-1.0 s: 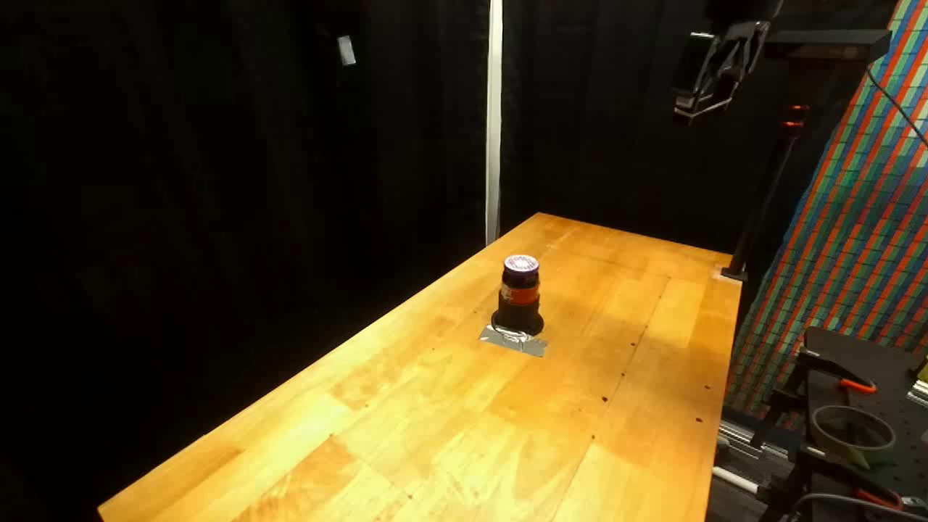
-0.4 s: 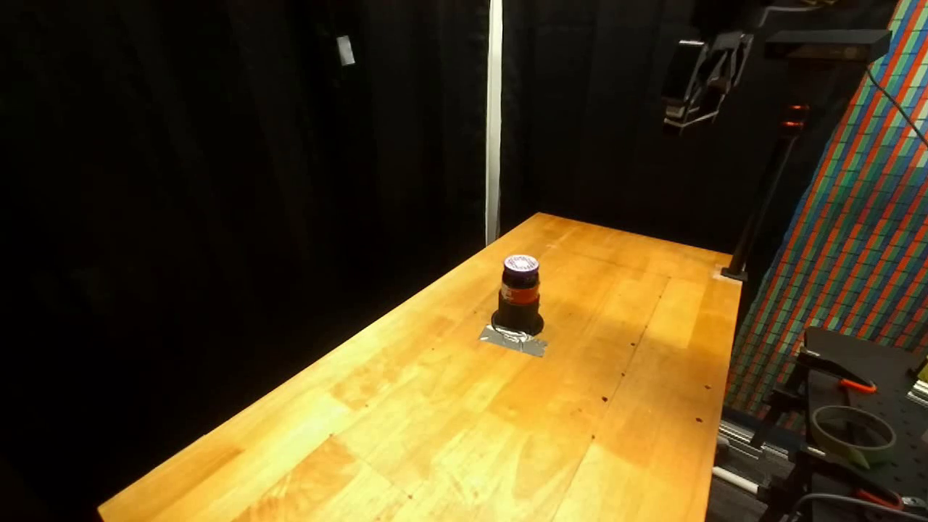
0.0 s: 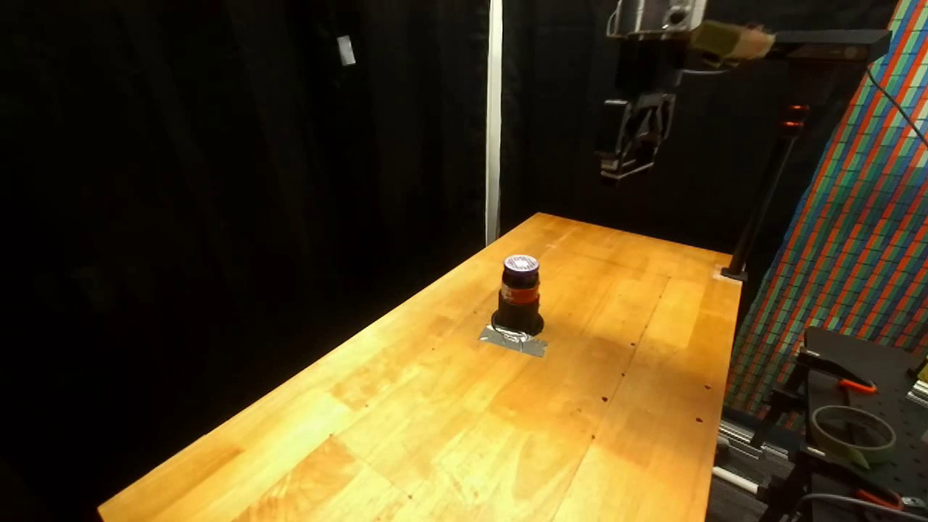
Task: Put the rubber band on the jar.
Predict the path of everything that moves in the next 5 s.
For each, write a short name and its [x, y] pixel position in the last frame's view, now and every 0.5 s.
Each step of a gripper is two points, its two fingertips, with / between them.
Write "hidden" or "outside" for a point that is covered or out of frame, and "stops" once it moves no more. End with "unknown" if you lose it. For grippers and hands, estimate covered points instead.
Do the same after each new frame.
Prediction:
thin tan rubber band: [626, 171] [557, 205] [530, 226] [514, 244] [515, 254] [520, 262] [525, 270] [530, 267] [536, 264] [545, 265] [548, 280]
gripper: [640, 172]/[611, 185] [566, 208]/[533, 222] [538, 231]/[505, 244] [527, 247]/[494, 261] [525, 259]/[493, 274] [536, 266]/[504, 282] [543, 269]/[512, 284] [553, 271]/[522, 284] [558, 273]/[526, 280] [572, 268]/[542, 272] [592, 284]/[565, 292]

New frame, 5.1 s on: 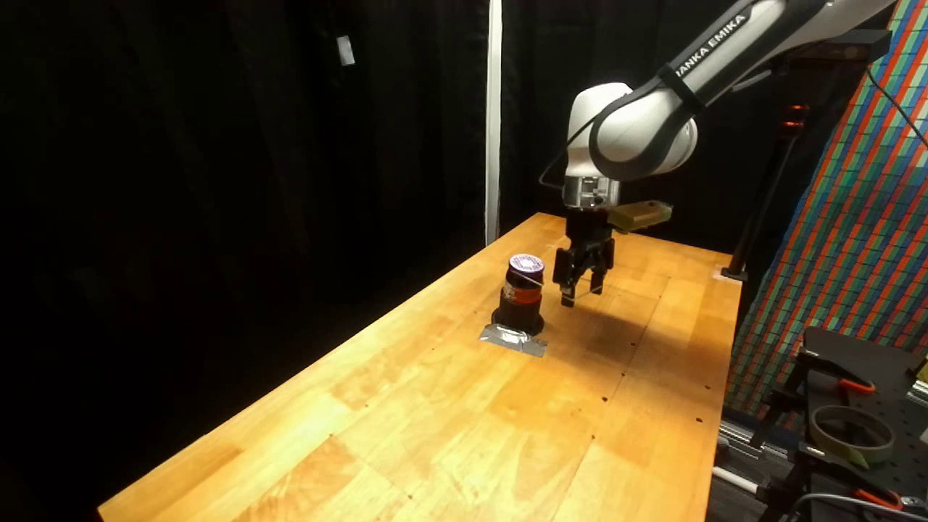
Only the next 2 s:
thin tan rubber band: [548, 286] [548, 291] [547, 287] [545, 275] [526, 276]
gripper: [596, 292]/[570, 305] [597, 301]/[573, 317] [587, 300]/[578, 303] [579, 283]/[576, 283] [588, 252]/[585, 251]

